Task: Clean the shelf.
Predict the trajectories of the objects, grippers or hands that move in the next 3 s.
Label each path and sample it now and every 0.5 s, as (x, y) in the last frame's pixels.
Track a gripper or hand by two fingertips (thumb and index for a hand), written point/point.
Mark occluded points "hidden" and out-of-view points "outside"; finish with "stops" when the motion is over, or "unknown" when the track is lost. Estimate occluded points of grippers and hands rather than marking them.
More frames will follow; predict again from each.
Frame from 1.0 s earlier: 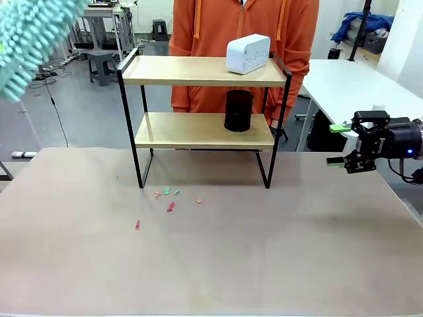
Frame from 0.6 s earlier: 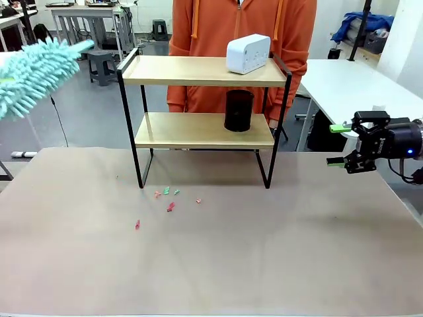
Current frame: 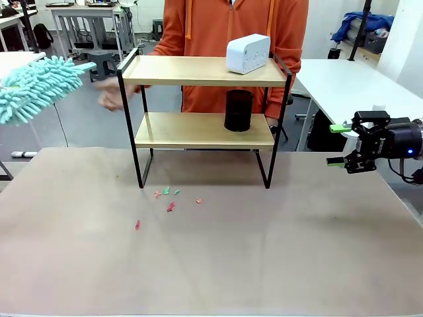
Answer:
teal microfiber duster: (37, 89) (37, 88) (39, 87) (51, 77) (104, 57) (167, 39) (177, 41)
hand on the left: (94, 85)/(99, 100) (85, 68)/(80, 71) (80, 59)/(73, 57) (89, 55)/(83, 54) (131, 68)/(131, 72) (181, 88)/(186, 97) (186, 89)/(190, 96)
robot's left gripper: (21, 91)/(24, 99) (22, 91)/(24, 98) (16, 82)/(25, 108) (17, 83)/(28, 110) (52, 135)/(64, 168) (91, 154)/(98, 184) (81, 150)/(90, 181)

